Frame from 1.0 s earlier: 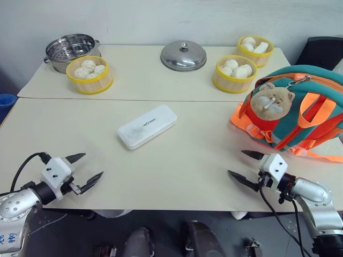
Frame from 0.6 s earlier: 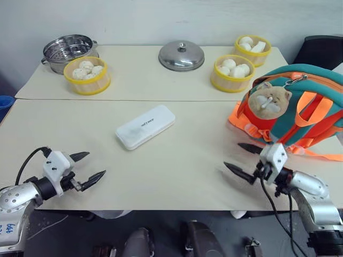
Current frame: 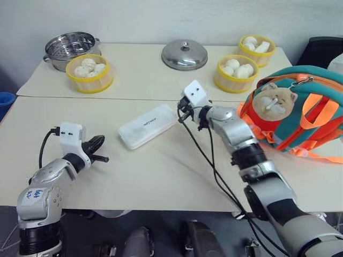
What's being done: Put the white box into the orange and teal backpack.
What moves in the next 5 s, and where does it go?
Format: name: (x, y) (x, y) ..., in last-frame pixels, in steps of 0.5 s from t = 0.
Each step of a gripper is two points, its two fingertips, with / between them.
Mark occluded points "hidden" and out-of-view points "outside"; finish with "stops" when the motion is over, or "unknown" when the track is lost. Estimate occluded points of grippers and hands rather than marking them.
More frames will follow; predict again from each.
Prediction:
white box: (146, 127) (146, 127) (146, 127) (146, 127) (153, 137) (153, 137) (153, 137) (159, 148) (178, 171) (178, 171) (177, 167)
left gripper: (103, 136)/(105, 138) (116, 140)/(118, 142) (121, 142)/(123, 144) (120, 142)/(122, 143) (133, 163)/(135, 165) (132, 156)/(133, 159) (124, 139)/(125, 141) (126, 143)/(126, 146) (141, 167)/(141, 169) (136, 163)/(129, 168) (166, 157)/(157, 161)
right gripper: (180, 103)/(178, 105) (168, 107)/(167, 109) (174, 109)/(173, 111) (174, 114)/(173, 116) (183, 153)/(183, 155) (185, 152)/(184, 154) (186, 134)/(185, 136) (192, 145)/(192, 147) (213, 171)/(213, 173) (219, 171)/(218, 173) (213, 165)/(213, 167)

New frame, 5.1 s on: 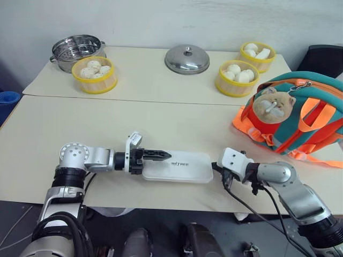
white box: (177, 167) (176, 156) (180, 170) (158, 157) (127, 130) (156, 118) (212, 119) hidden hidden hidden hidden
orange and teal backpack: (296, 109) (296, 109) (296, 109) (289, 110) (240, 130) (238, 137) (242, 135) (239, 131) (236, 127) (233, 126) (232, 133)
beige plush zipper charm: (271, 102) (271, 102) (271, 102) (246, 93) (193, 127) (206, 145) (199, 138) (199, 135) (198, 132) (184, 116) (164, 134)
left gripper: (171, 156)/(162, 160) (165, 157)/(158, 162) (165, 176)/(158, 178) (147, 164)/(141, 167) (120, 138)/(115, 142) (145, 129)/(141, 133) (203, 130)/(199, 128) (196, 124)/(193, 139) (189, 119)/(188, 150) (177, 115)/(176, 125) (158, 133)/(157, 140)
right gripper: (212, 164)/(212, 166) (235, 176)/(227, 187) (317, 141)/(290, 152) (250, 121)/(236, 125) (216, 151)/(202, 158) (231, 161)/(222, 168) (228, 160)/(219, 167) (224, 154)/(214, 160) (220, 148)/(210, 153) (221, 145)/(212, 150) (228, 152)/(219, 156)

